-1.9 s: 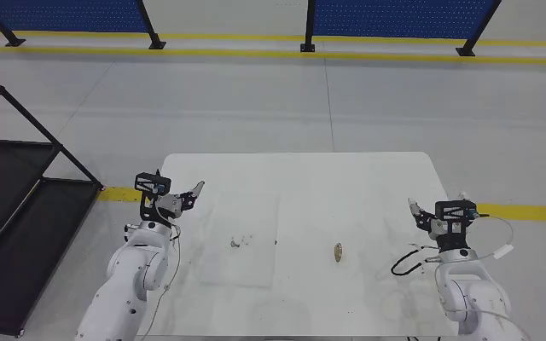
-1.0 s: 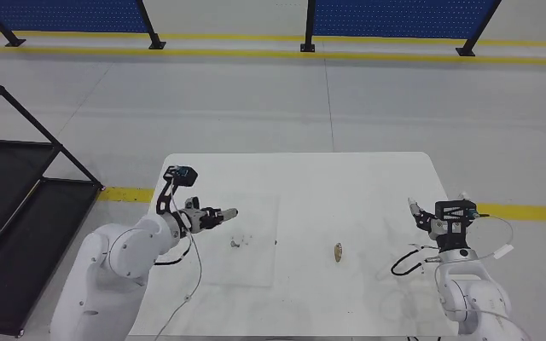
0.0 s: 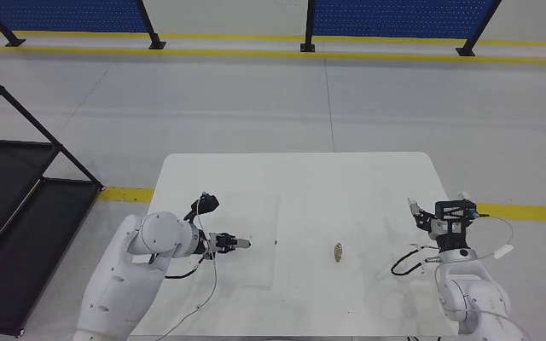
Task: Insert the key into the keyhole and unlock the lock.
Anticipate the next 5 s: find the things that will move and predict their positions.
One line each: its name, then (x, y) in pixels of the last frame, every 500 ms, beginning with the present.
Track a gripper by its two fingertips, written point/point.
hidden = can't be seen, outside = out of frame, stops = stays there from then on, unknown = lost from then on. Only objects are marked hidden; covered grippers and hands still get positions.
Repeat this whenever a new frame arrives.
small silver key: hidden hidden hidden (235, 245) (235, 245) (233, 242) (236, 233) (236, 227) (219, 225) (204, 215) (202, 212)
robot's left gripper: (213, 250)/(252, 244) (222, 247)/(242, 245) (227, 245)/(240, 244) (231, 245)/(242, 244) (233, 245)/(239, 245) (231, 242)/(232, 242) (230, 233)/(231, 233) (237, 223)/(237, 223) (216, 227)/(216, 227) (200, 213)/(200, 213) (200, 213)/(200, 213)

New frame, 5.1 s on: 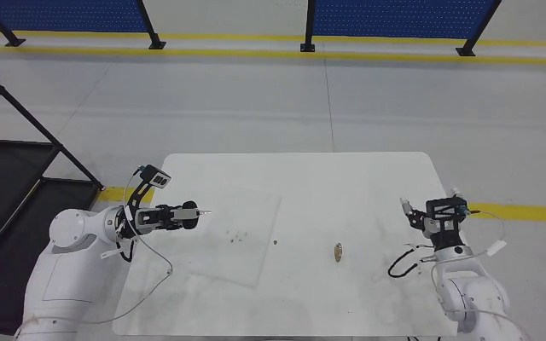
robot's right gripper: (396, 200)/(454, 191) (361, 227)/(410, 194) (337, 255)/(377, 218) (334, 251)/(376, 217) (332, 256)/(373, 223) (318, 257)/(359, 232) (324, 263)/(364, 237) (320, 263)/(360, 237) (314, 265)/(354, 240) (314, 265)/(354, 242) (318, 262)/(351, 245)

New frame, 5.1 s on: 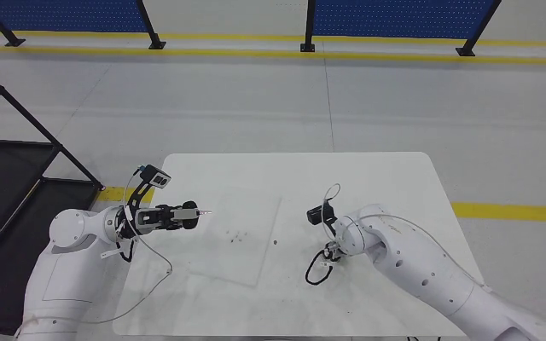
small silver key: (202, 212) (202, 212) (202, 212) (202, 212) (202, 212) (202, 212) (205, 212) (210, 210) (224, 213) (247, 220) (258, 227)
brass padlock: hidden hidden hidden hidden (304, 236) (298, 220) (296, 213) (295, 210) (293, 213) (287, 222) (284, 226)
robot's left gripper: (200, 213)/(200, 213) (200, 213)/(200, 213) (200, 213)/(200, 213) (200, 213)/(200, 213) (200, 213)/(200, 213) (200, 213)/(200, 213) (200, 213)/(200, 213) (200, 213)/(200, 213) (226, 215)/(226, 215) (245, 220)/(245, 220) (256, 227)/(256, 227)
robot's right gripper: (321, 260)/(348, 247) (335, 252)/(336, 252) (315, 244)/(316, 244) (299, 238)/(299, 238) (297, 236)/(297, 236) (288, 214)/(288, 215) (289, 211)/(289, 212) (289, 211)/(289, 212) (289, 206)/(289, 206) (281, 219)/(281, 219) (278, 222)/(278, 222)

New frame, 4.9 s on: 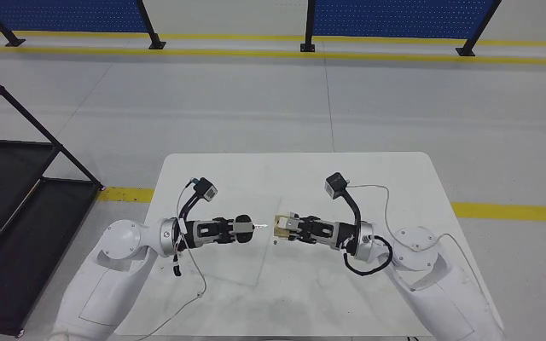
small silver key: (258, 226) (258, 230) (260, 230) (259, 229) (251, 225) (246, 226) (239, 209) (239, 198) (247, 197) (251, 195) (257, 198)
robot's left gripper: (255, 227)/(255, 227) (256, 230)/(256, 230) (257, 230)/(257, 230) (259, 231)/(259, 230) (250, 225)/(250, 225) (243, 226)/(243, 226) (237, 209)/(237, 210) (243, 198)/(244, 198) (244, 199)/(244, 199) (251, 197)/(251, 197) (258, 202)/(258, 202)

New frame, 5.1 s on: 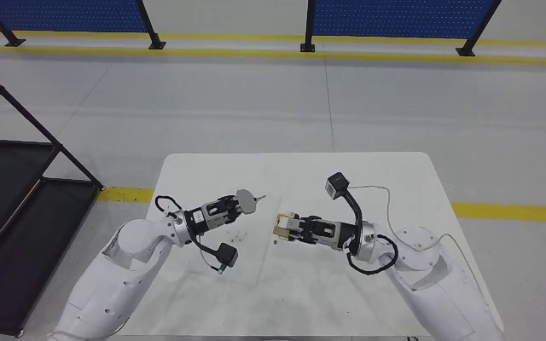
small silver key: (258, 199) (257, 204) (256, 210) (255, 216) (251, 225) (251, 226) (253, 221) (255, 220) stops
robot's left gripper: (257, 201)/(257, 201) (258, 203)/(258, 203) (253, 216)/(253, 216) (254, 217)/(254, 217) (248, 227)/(248, 227) (248, 229)/(248, 229) (251, 222)/(251, 222) (253, 221)/(253, 221) stops

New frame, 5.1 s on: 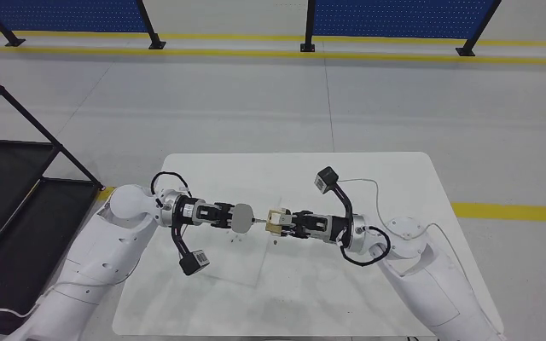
small silver key: (258, 221) (258, 221) (259, 221) (260, 222) (261, 224) (262, 225) (263, 225) (266, 224) (271, 218) (276, 214) (277, 213)
brass padlock: (276, 222) (277, 222) (277, 222) (277, 223) (276, 225) (275, 227) (275, 226) (276, 225) (282, 219) (287, 214) (288, 214)
robot's left gripper: (255, 222)/(255, 222) (256, 223)/(256, 223) (256, 223)/(256, 223) (257, 223)/(257, 223) (258, 226)/(258, 226) (260, 226)/(260, 226) (261, 226)/(262, 226) (263, 227)/(263, 227) (250, 223)/(257, 226) (227, 190)/(243, 232) (225, 162)/(239, 218)
robot's right gripper: (270, 219)/(270, 219) (269, 221)/(269, 221) (269, 220)/(269, 220) (269, 220)/(269, 220) (267, 223)/(268, 223) (267, 223)/(267, 224) (266, 223)/(266, 223) (266, 223)/(266, 223) (270, 218)/(271, 218) (280, 210)/(280, 210) (280, 210)/(280, 210)

